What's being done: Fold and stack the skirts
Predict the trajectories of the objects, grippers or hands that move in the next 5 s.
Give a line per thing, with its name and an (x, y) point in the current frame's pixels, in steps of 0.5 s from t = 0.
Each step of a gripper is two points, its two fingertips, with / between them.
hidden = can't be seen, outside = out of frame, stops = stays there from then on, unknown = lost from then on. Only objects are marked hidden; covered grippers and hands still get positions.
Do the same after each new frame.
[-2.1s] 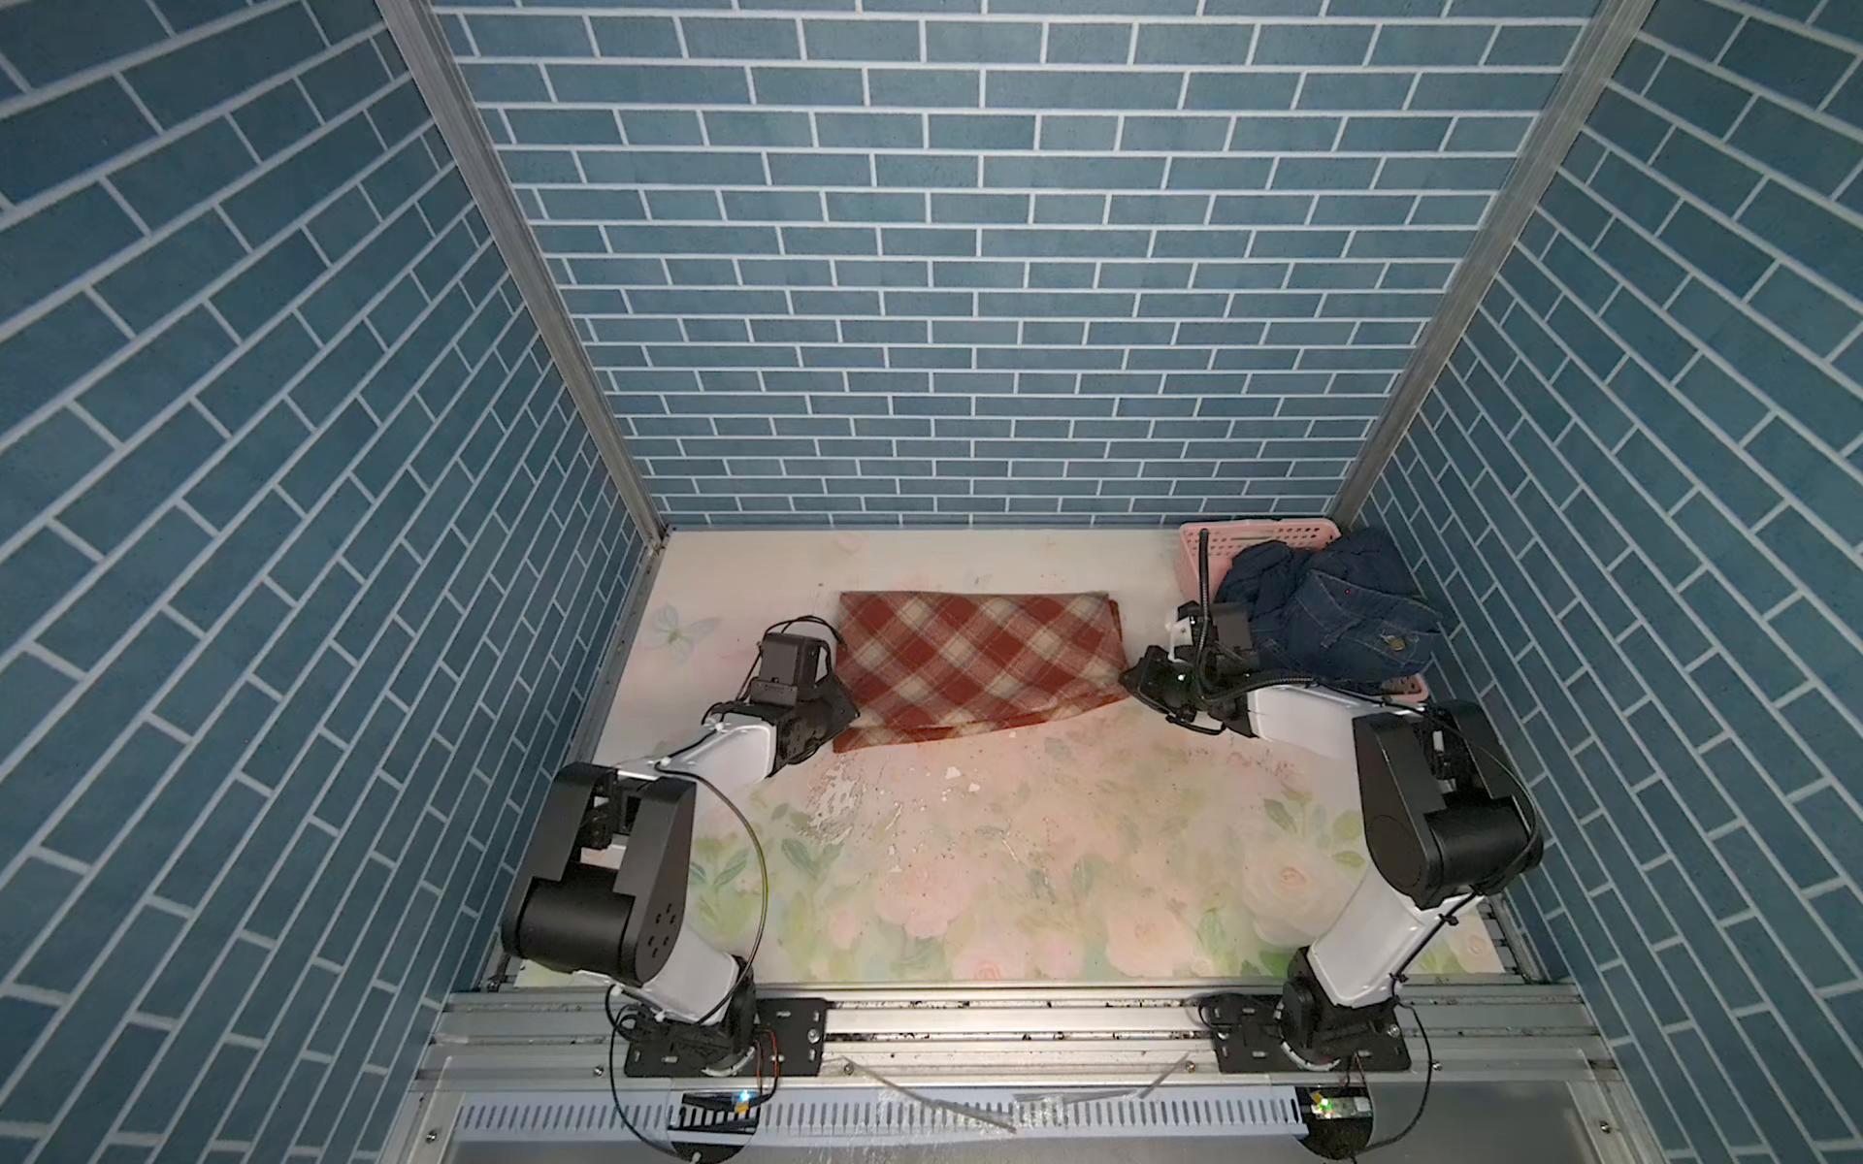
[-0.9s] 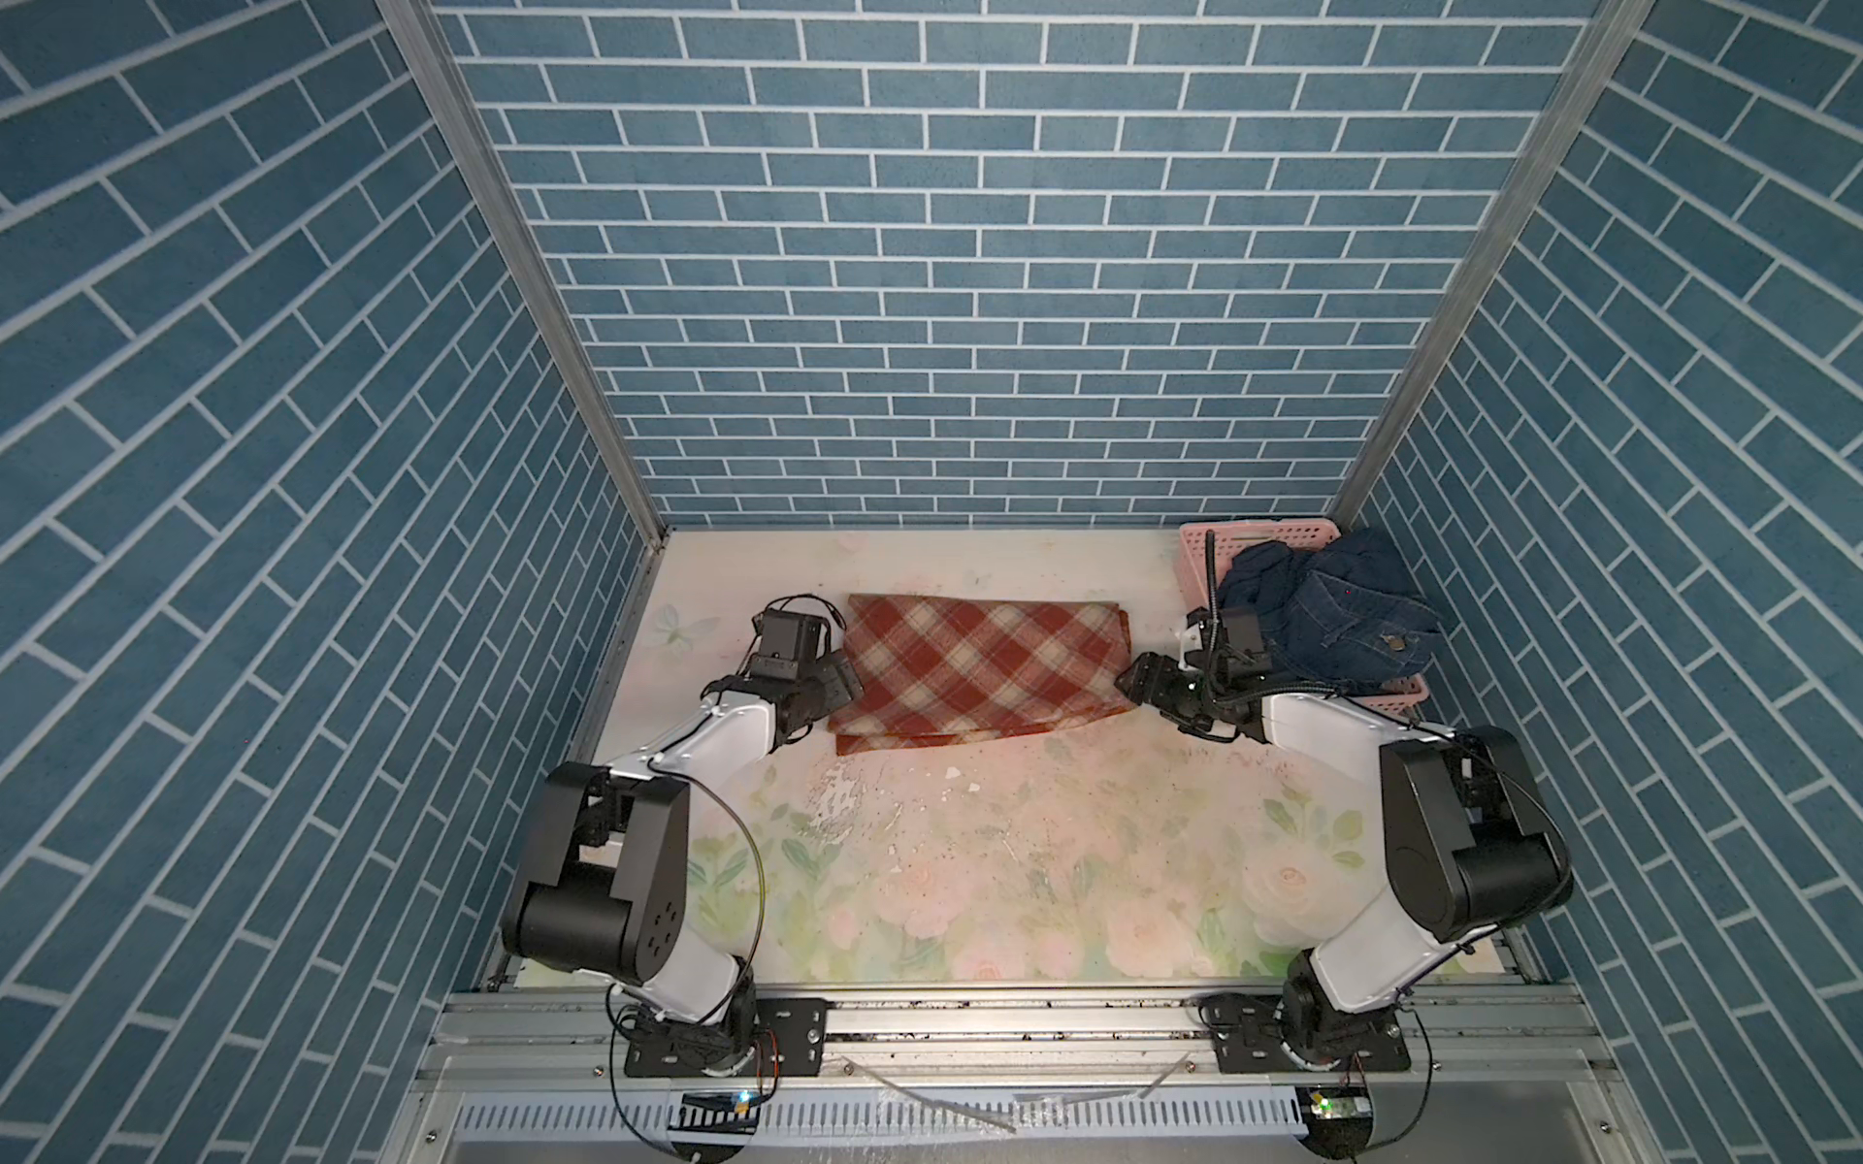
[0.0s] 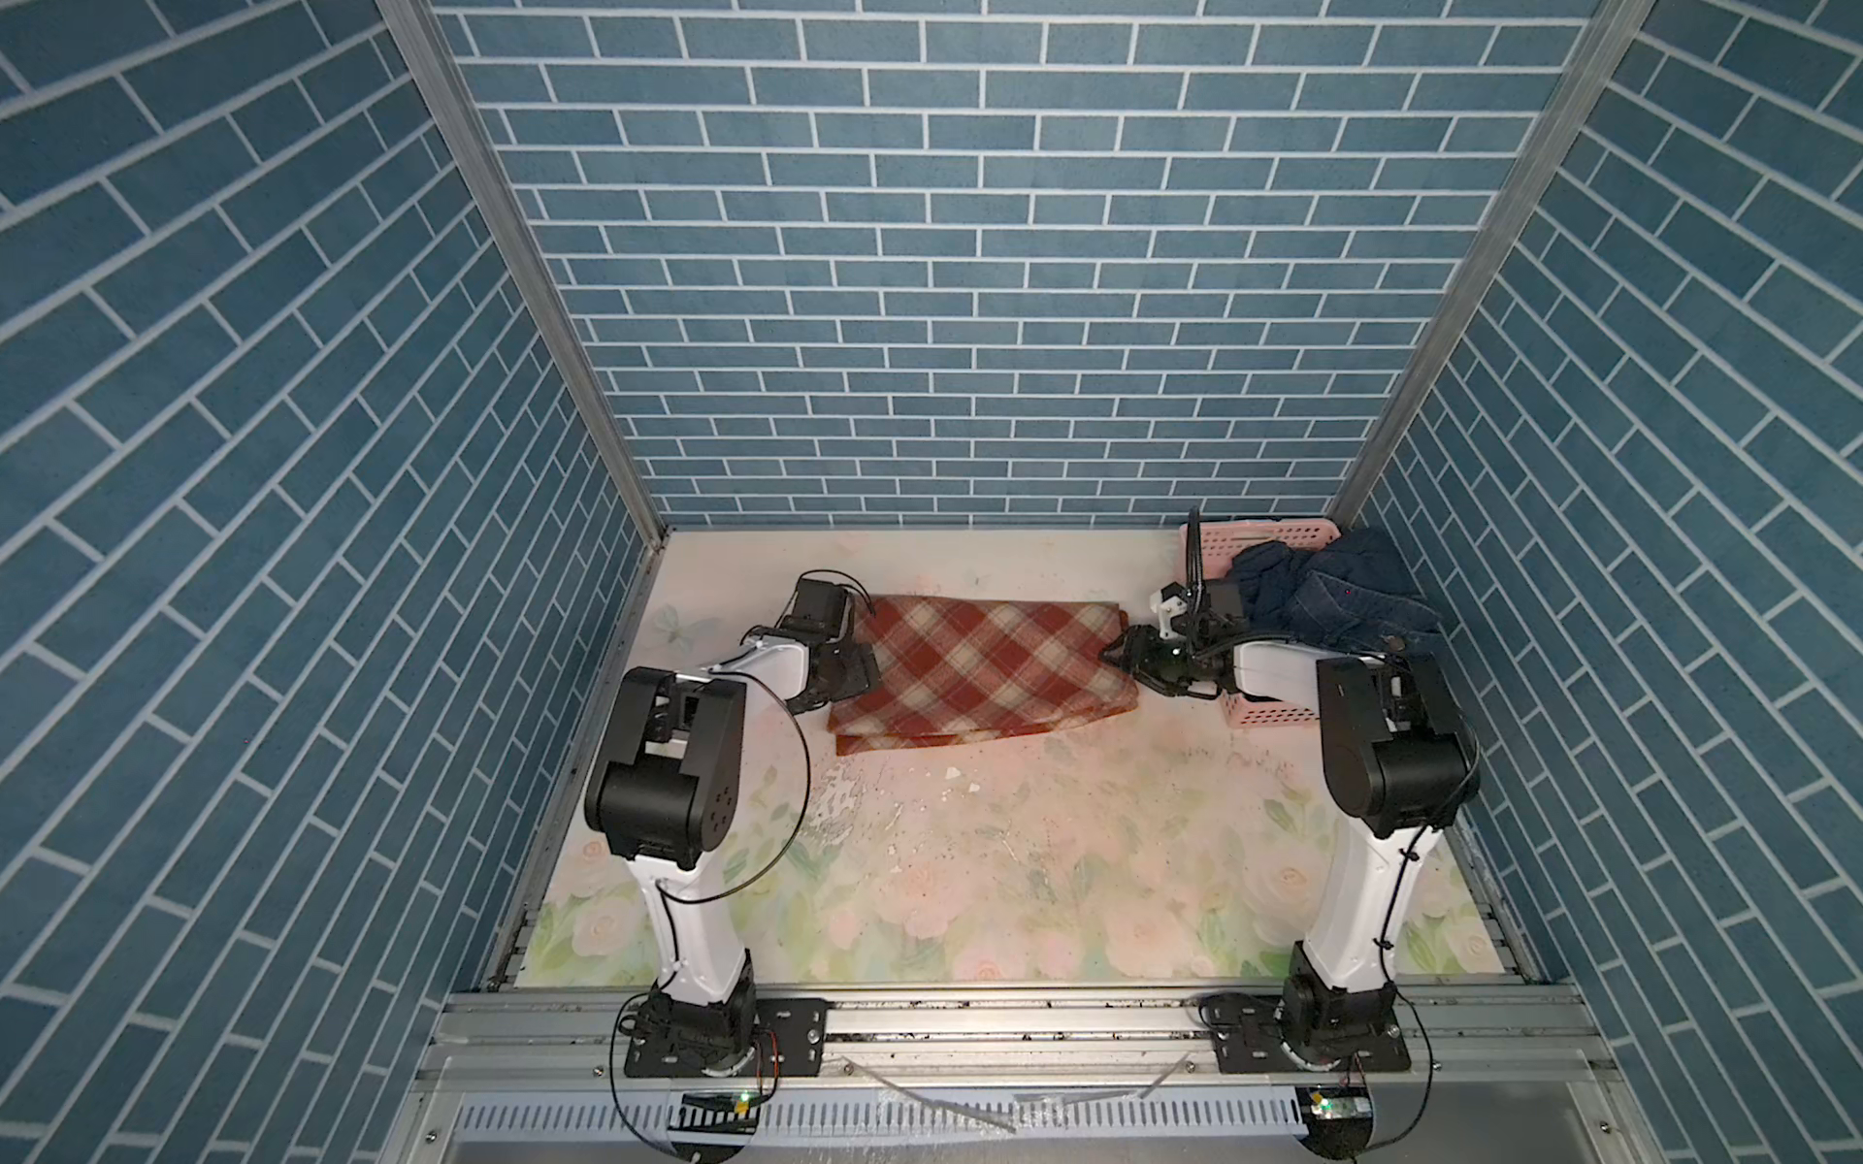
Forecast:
red plaid skirt: (981, 669) (977, 667) (960, 666) (929, 671) (925, 677) (962, 676) stops
robot's left gripper: (818, 694)/(871, 677) (830, 685)/(873, 670) (850, 678)/(892, 665) (855, 678)/(896, 665) (857, 685)/(897, 671) (901, 696)/(939, 682) (884, 721)/(925, 704) (873, 709)/(911, 690) (875, 698)/(907, 676) (875, 697)/(903, 677) (887, 689)/(903, 678)
robot's right gripper: (1099, 656)/(1124, 671) (1101, 663)/(1103, 664) (1070, 629)/(1073, 629) (945, 628)/(948, 629) (924, 634)/(954, 646) (1055, 624)/(1084, 642) (1037, 664)/(1087, 659) (955, 680)/(1002, 655) (939, 699)/(984, 670) (967, 673)/(972, 670) (963, 638)/(967, 636)

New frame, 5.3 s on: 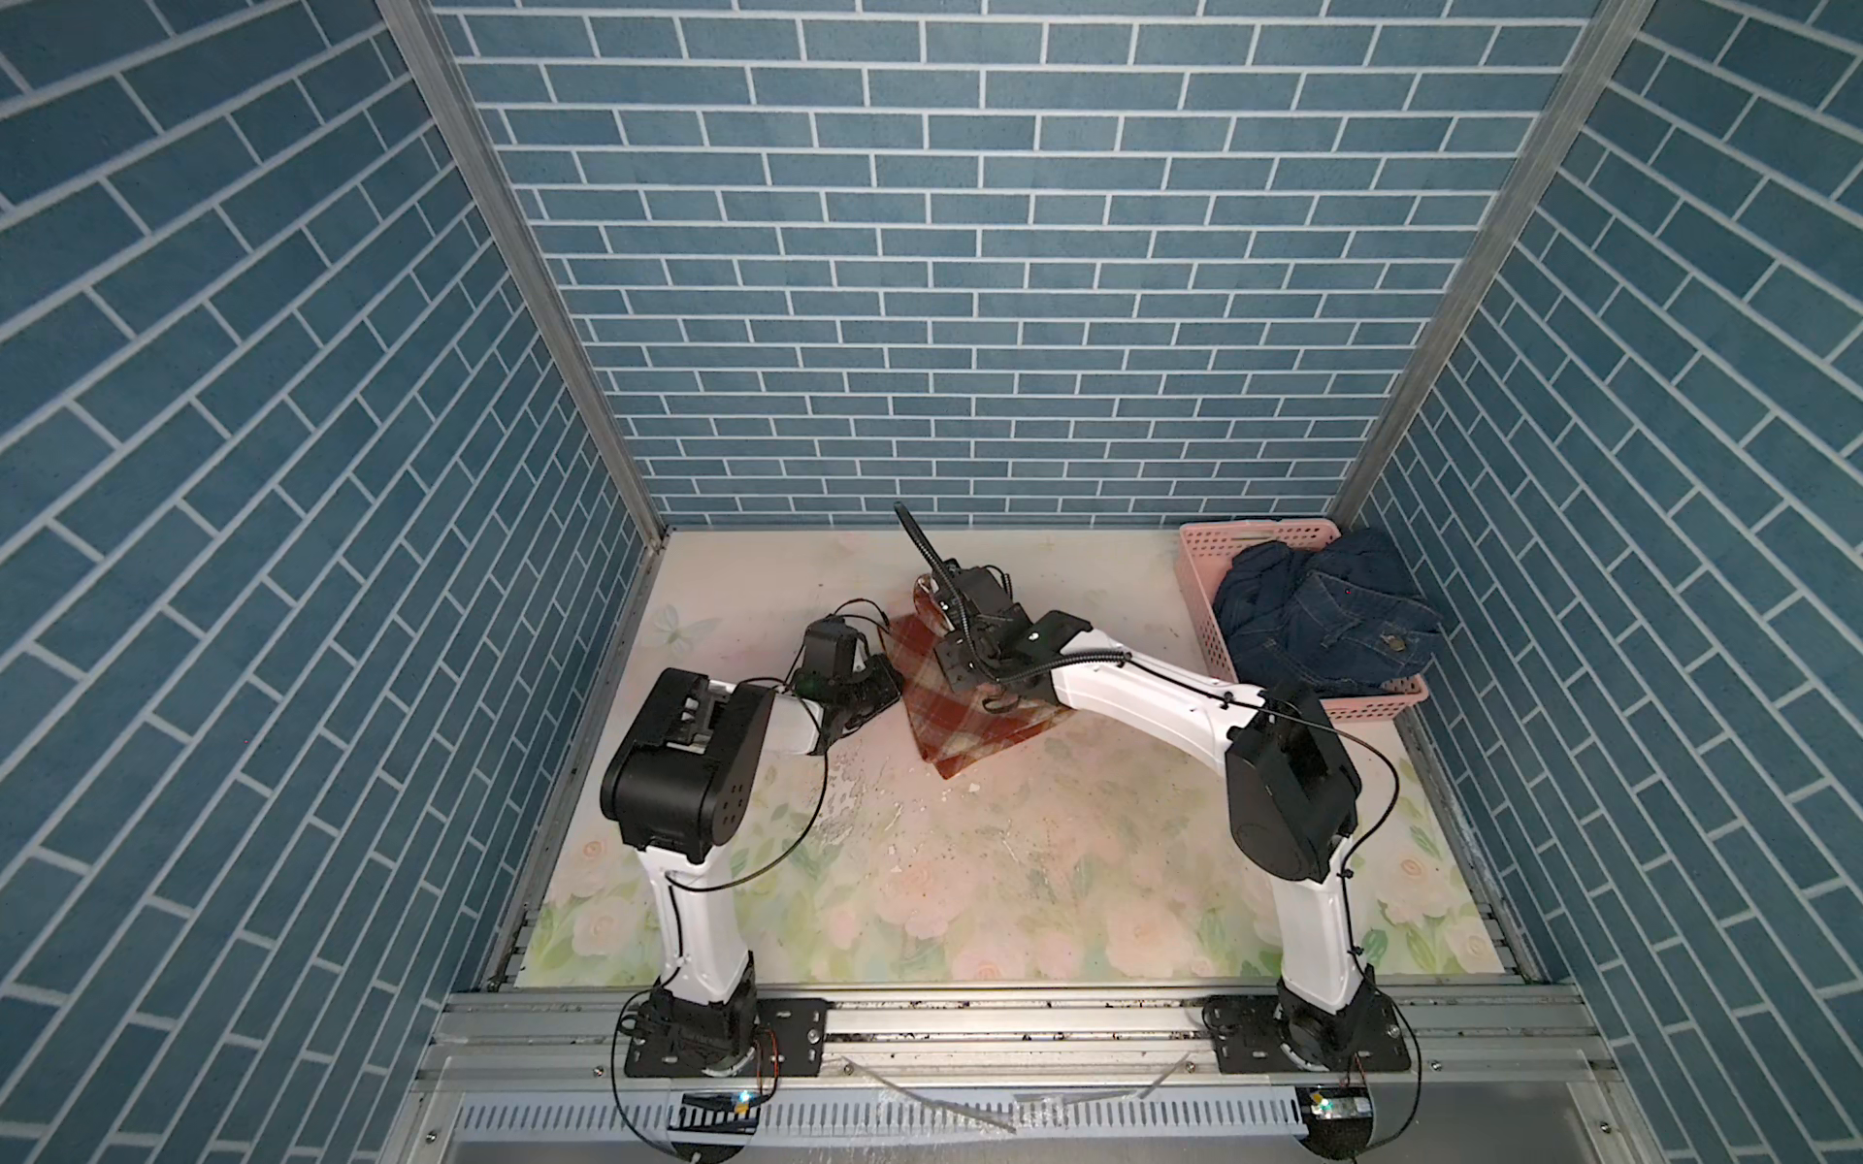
red plaid skirt: (969, 681) (969, 682) (969, 684) (969, 684) (969, 684) (969, 684) (969, 684) (972, 684) (930, 661) (808, 624) (751, 604)
robot's left gripper: (900, 684)/(903, 682) (904, 682)/(904, 682) (903, 683)/(904, 683) (901, 686)/(901, 686) (827, 714)/(870, 690) (880, 690)/(931, 678) (886, 679)/(936, 670) (925, 663)/(929, 662) (890, 648)/(896, 645) (736, 634)/(740, 628) (689, 625)/(692, 618)
robot's right gripper: (954, 648)/(958, 646) (943, 666)/(947, 664) (924, 705)/(936, 702) (956, 687)/(985, 686) (1013, 662)/(1049, 663) (1017, 669)/(1059, 668) (1003, 671)/(1043, 667) (1001, 676)/(1039, 672) (1032, 652)/(1076, 648) (1072, 656)/(1121, 651) (1086, 661)/(1137, 654)

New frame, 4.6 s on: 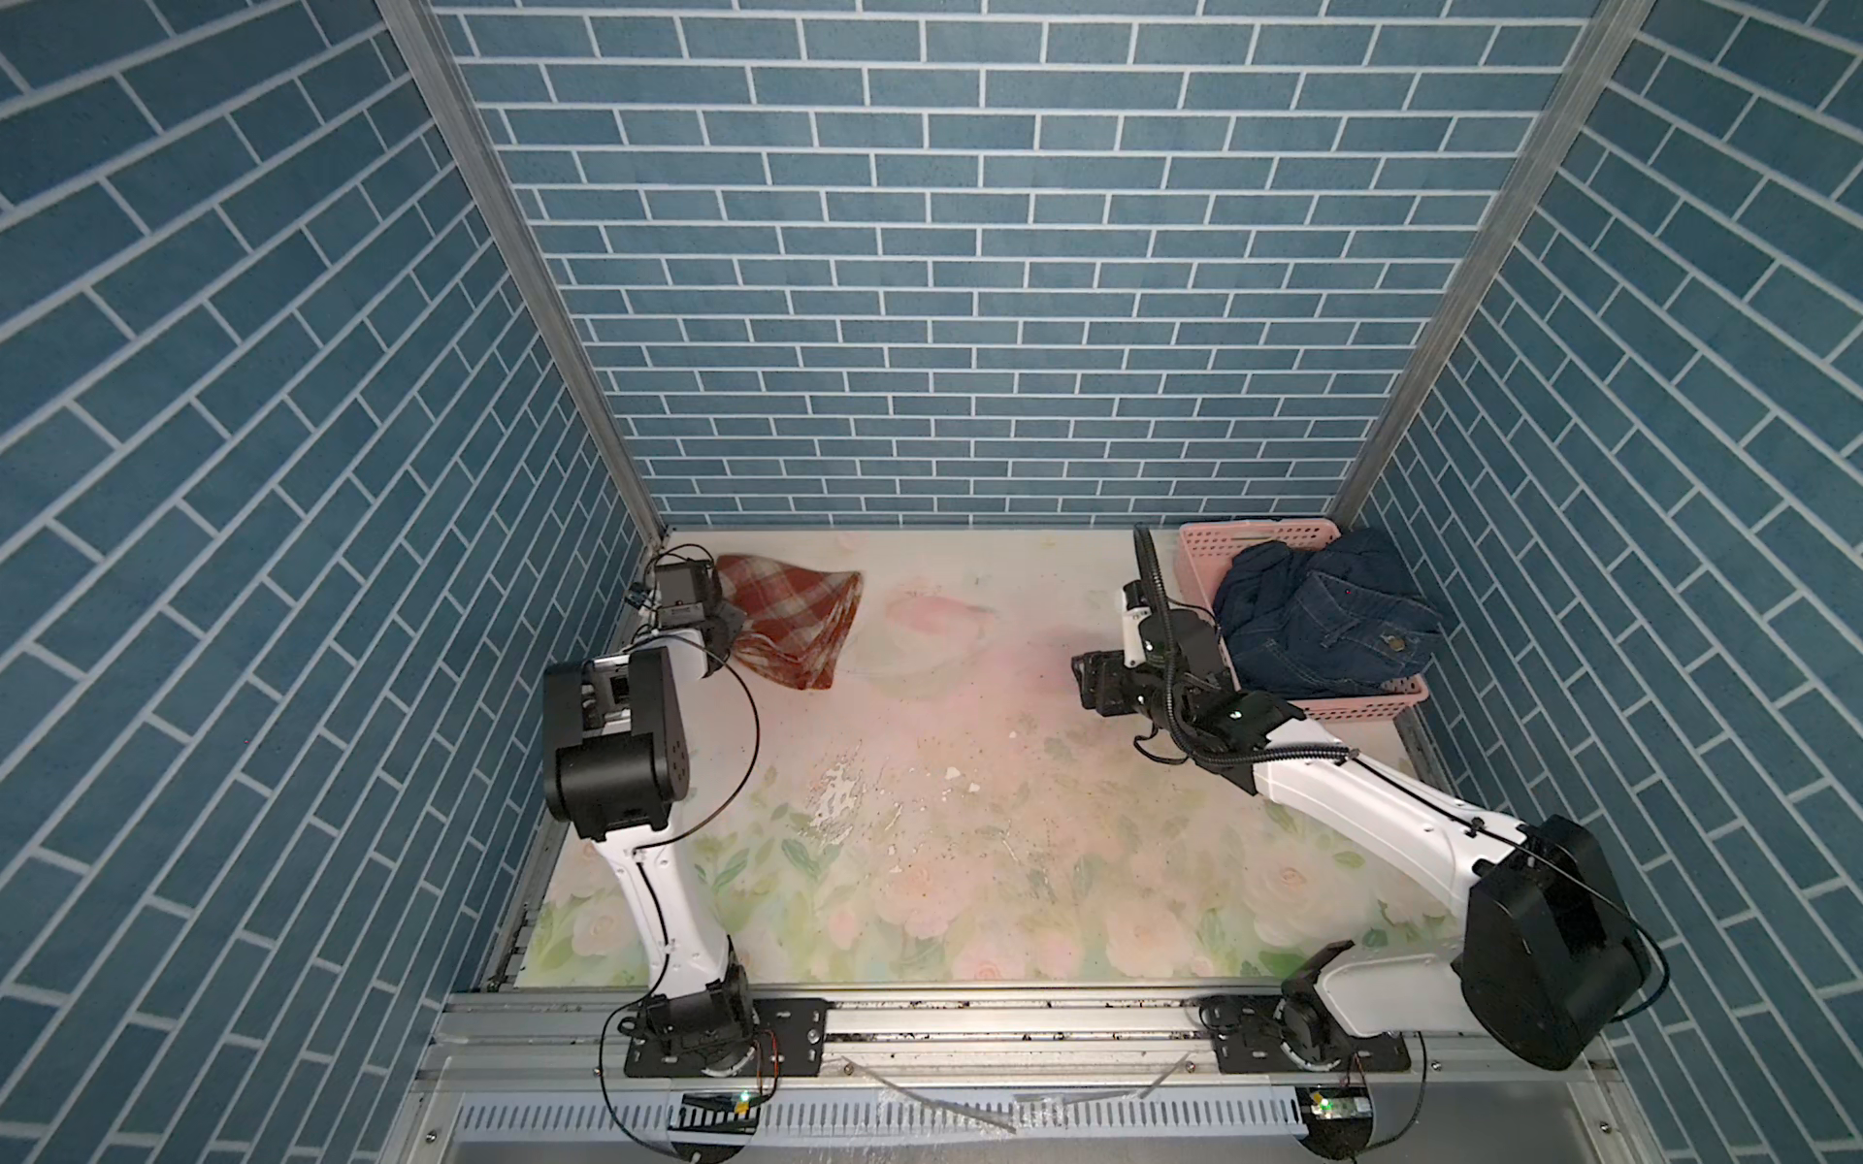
red plaid skirt: (780, 617) (743, 601) (730, 597) stops
buttoned denim skirt: (1336, 608) (1336, 608) (1336, 608) (1336, 608) (1336, 608) (1336, 608) (1334, 608) (1330, 582) (1295, 540) (1137, 546) (1072, 695)
robot's left gripper: (718, 628)/(722, 622) (688, 622)/(691, 615) (671, 643)/(692, 591) (671, 657)/(708, 604) (807, 621)/(873, 607) (974, 621)/(1037, 655) (964, 622)/(1023, 659) (919, 615)/(982, 637) (868, 589)/(932, 595) (788, 563)/(852, 553) (812, 565)/(872, 555)
robot's right gripper: (1075, 662)/(1122, 656) (1087, 660)/(1138, 653) (1102, 667)/(1157, 661) (1129, 666)/(1197, 664) (1226, 648)/(1293, 665) (1309, 644)/(1367, 674) (1307, 638)/(1336, 656) (1370, 558)/(1373, 559) (1338, 425)/(1341, 426) (1174, 512)/(1199, 516) (1151, 636)/(1221, 648)

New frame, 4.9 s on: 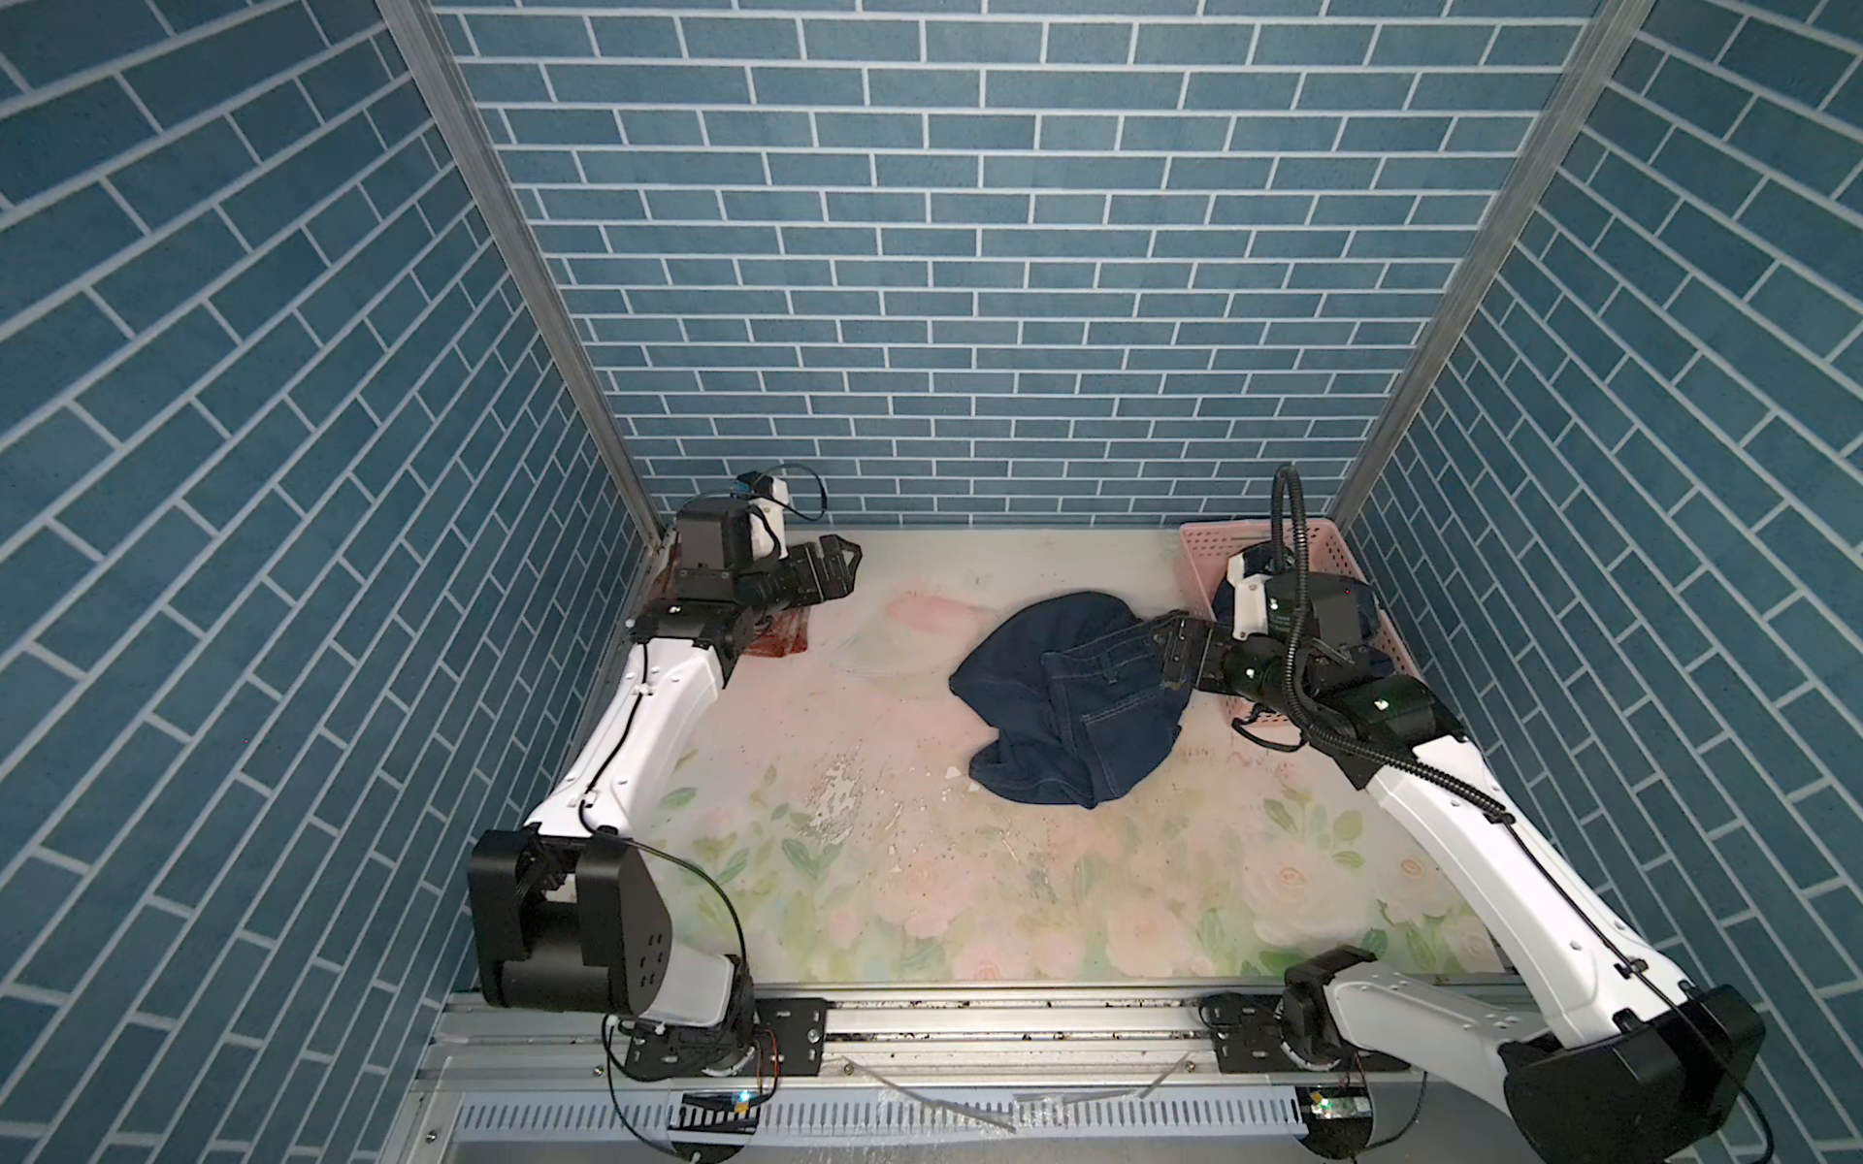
buttoned denim skirt: (1071, 695) (1077, 695) (1077, 695) (1072, 692) (1056, 689) (1008, 699) (1000, 709) (1001, 719) (1001, 695) (1001, 671) (1004, 629)
robot's left gripper: (800, 563)/(859, 551) (940, 624)/(1003, 645) (1009, 667)/(1069, 680) (1065, 662)/(1065, 662) (1074, 535)/(1076, 535) (1044, 578)/(1046, 579) (955, 785)/(957, 785) (941, 789)/(943, 789) (933, 782)/(936, 782) (915, 725)/(916, 725) (841, 546)/(844, 546)
robot's right gripper: (1153, 635)/(1223, 646) (1177, 642)/(1243, 662) (1226, 667)/(1288, 696) (1226, 678)/(1287, 707) (1240, 652)/(1306, 679) (1227, 635)/(1290, 658) (1113, 650)/(1173, 659) (965, 616)/(1021, 612) (954, 648)/(965, 646) (1013, 565)/(1017, 565) (1138, 476)/(1142, 476)

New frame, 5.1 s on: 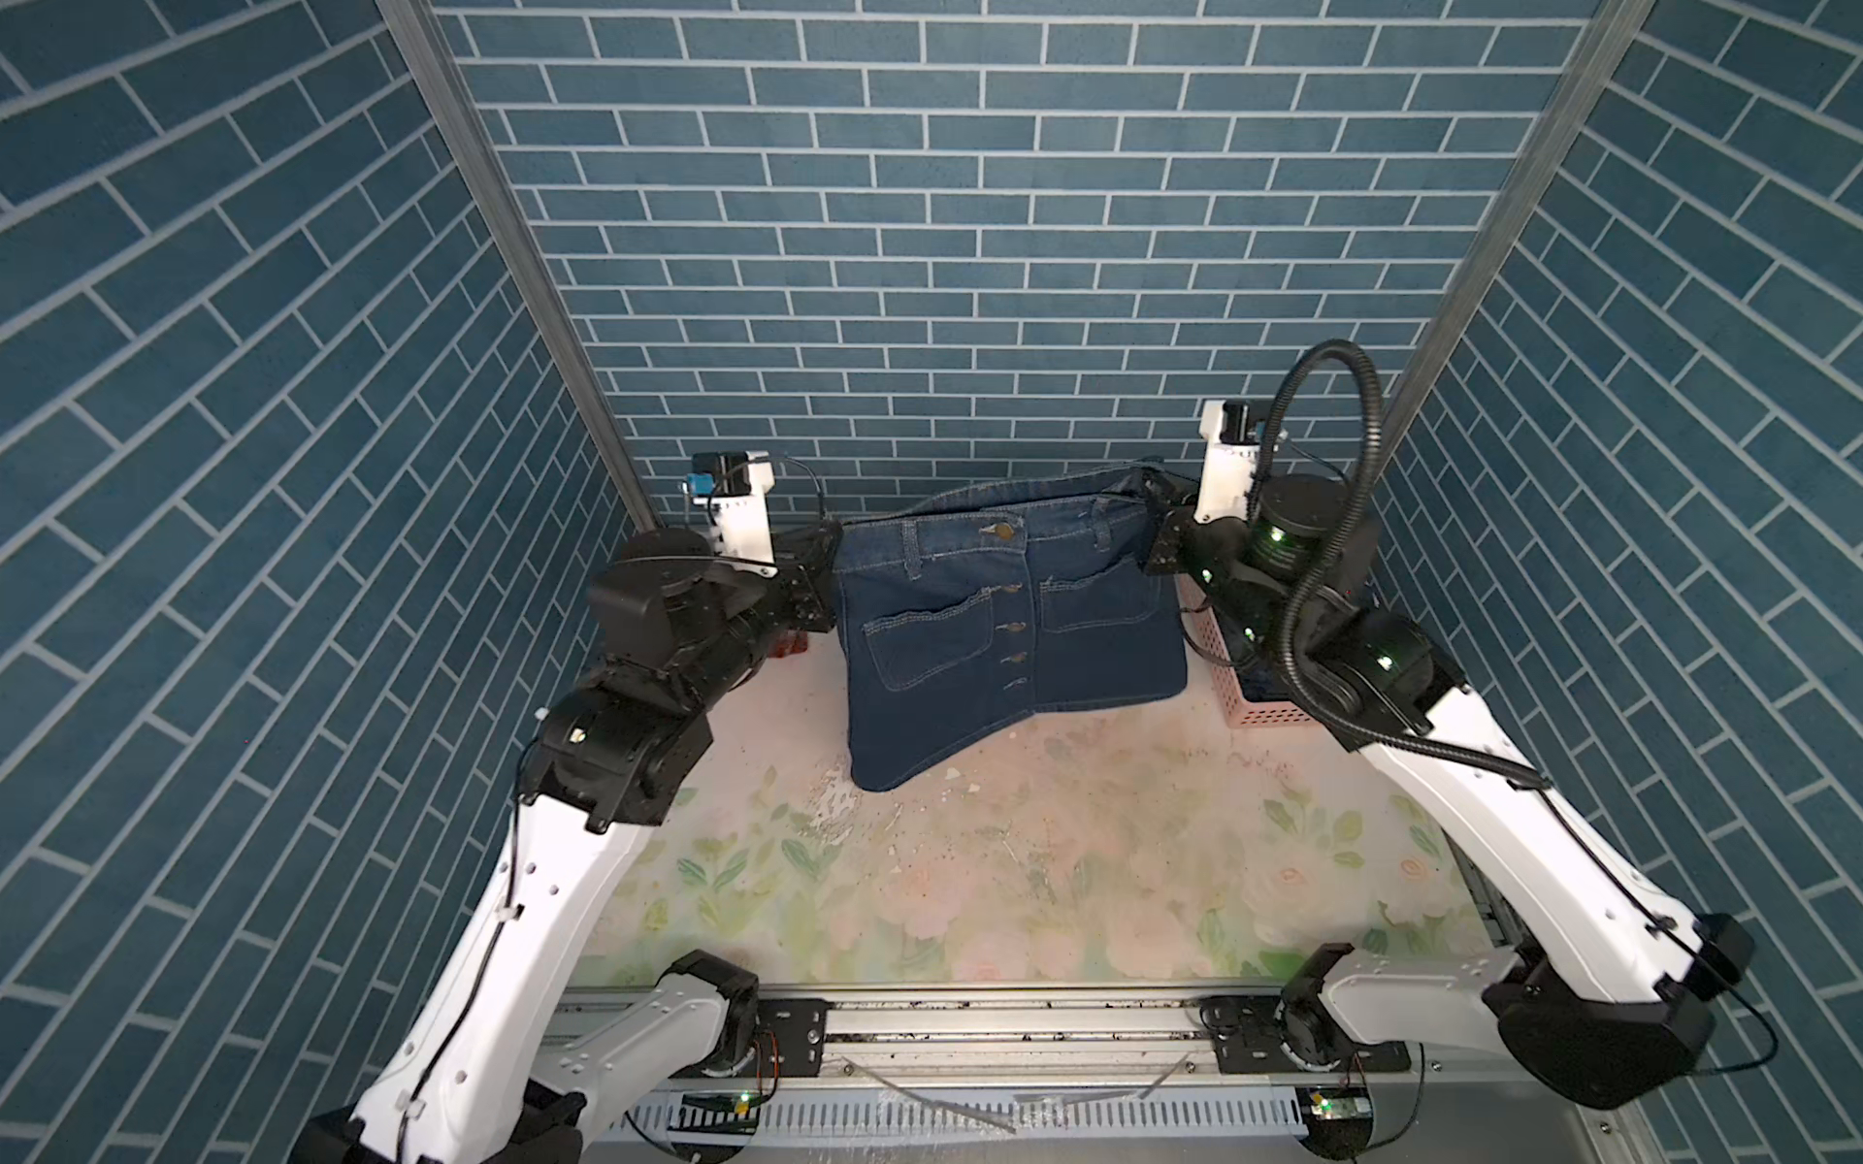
buttoned denim skirt: (1004, 623) (1028, 672) (1028, 701) (1028, 701) (1028, 701) (1018, 705) (986, 719) (984, 722) (984, 722) (994, 718) (1023, 708)
robot's left gripper: (834, 527)/(837, 527) (853, 505)/(855, 505) (826, 592)/(880, 580) (885, 719)/(932, 719) (904, 741)/(928, 740) (918, 722)/(918, 722) (861, 749)/(862, 749) (834, 752)/(874, 741) (823, 760)/(867, 748) (833, 744)/(875, 732) (893, 680)/(932, 673)
robot's right gripper: (1150, 471)/(1154, 471) (1135, 456)/(1139, 457) (1070, 515)/(1136, 522) (1101, 619)/(1166, 625) (1112, 647)/(1176, 654) (1116, 645)/(1181, 652) (1112, 654)/(1175, 659) (1120, 700)/(1178, 704) (1142, 747)/(1188, 756) (1166, 736)/(1167, 736) (1215, 727)/(1216, 727)

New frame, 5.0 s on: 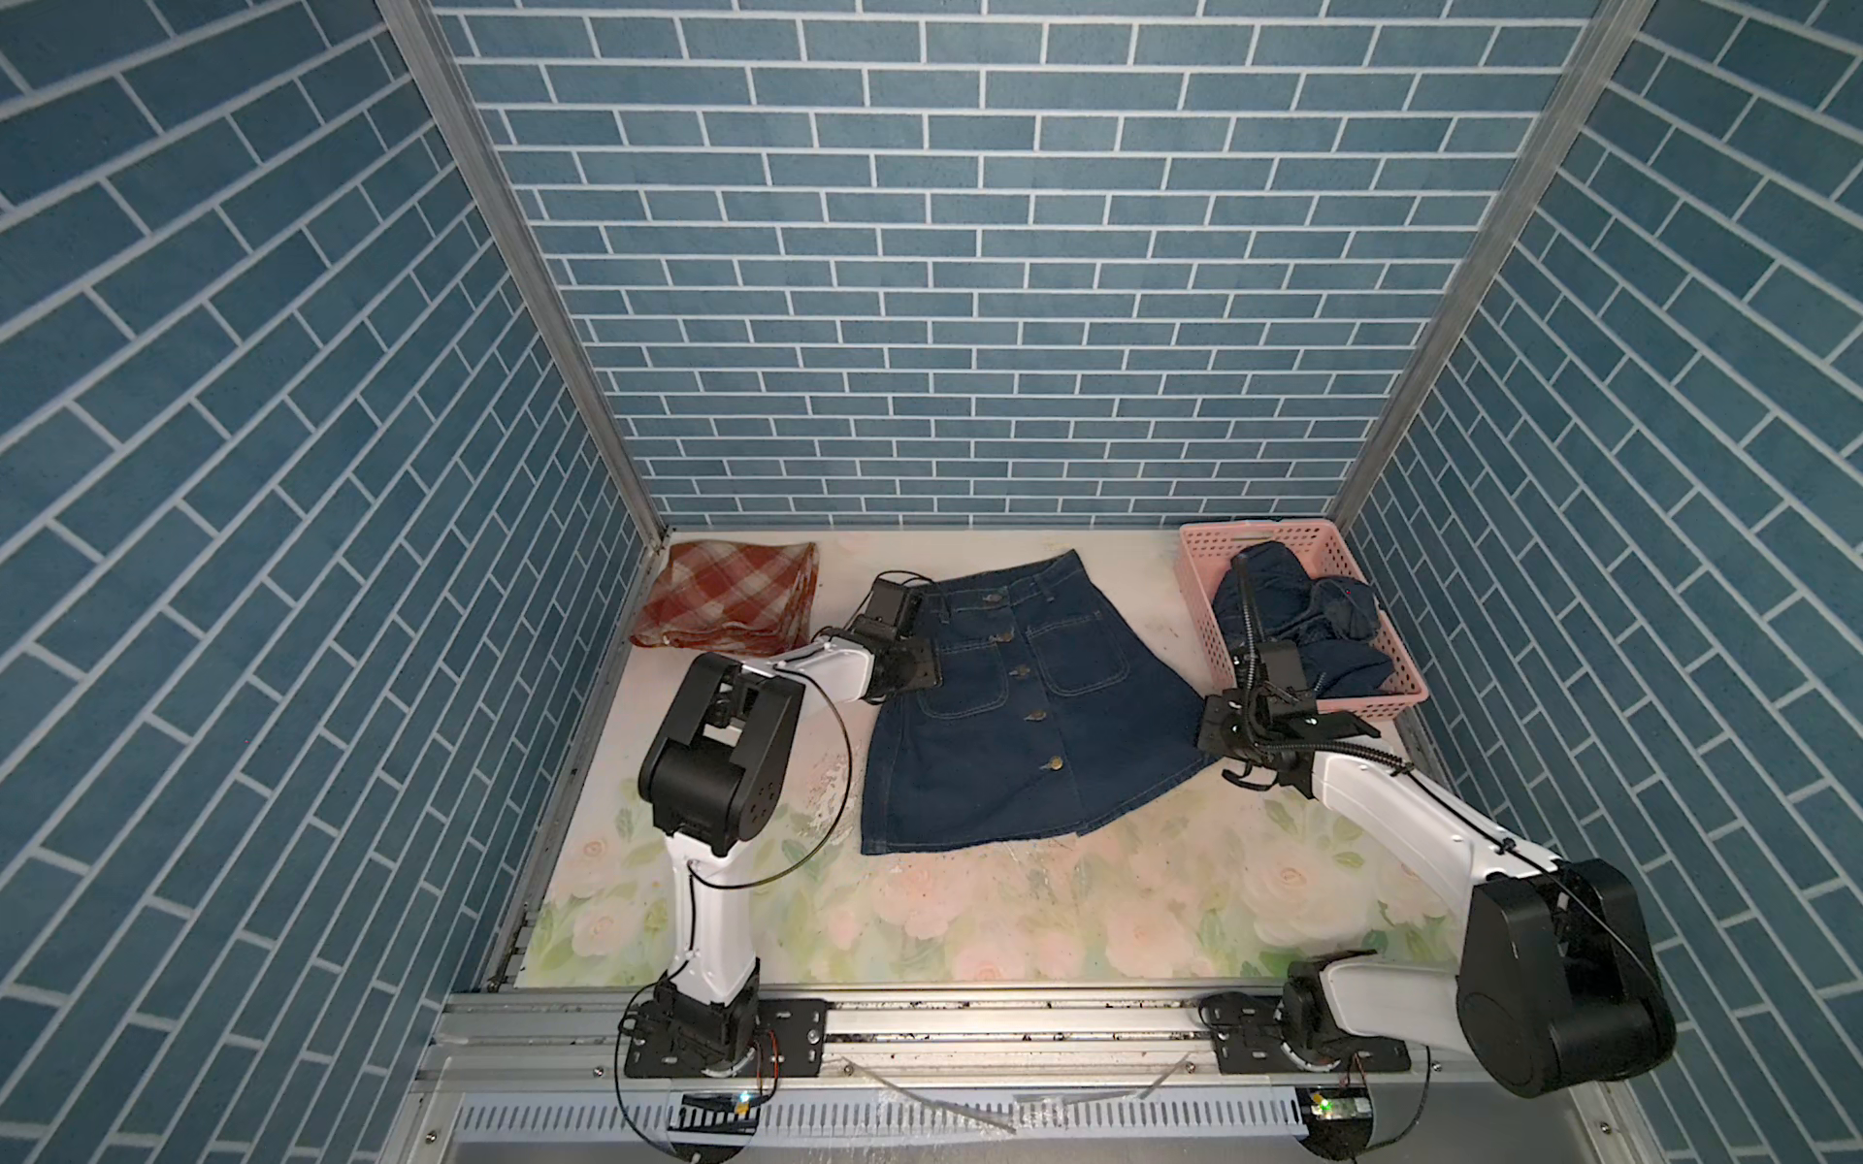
buttoned denim skirt: (1025, 707) (1028, 701) (998, 705) (978, 711) (970, 713) (991, 711) (1047, 712) (1077, 713) (1077, 713) (1077, 715) (1045, 707)
robot's left gripper: (899, 677)/(938, 669) (884, 693)/(925, 685) (859, 743)/(882, 734) (879, 742)/(879, 742) (884, 741)/(884, 740) (905, 744)/(905, 744) (1039, 770)/(1051, 769) (909, 754)/(953, 744) (915, 671)/(957, 662) (932, 652)/(935, 652) (892, 733)/(896, 732)
robot's right gripper: (1217, 725)/(1218, 725) (1185, 672)/(1187, 672) (1024, 697)/(1025, 696) (933, 751)/(935, 751) (903, 754)/(904, 754) (984, 692)/(1025, 693) (1107, 643)/(1157, 654) (1097, 685)/(1153, 693) (1098, 698)/(1152, 706) (1097, 718)/(1150, 723) (1034, 656)/(1080, 651)

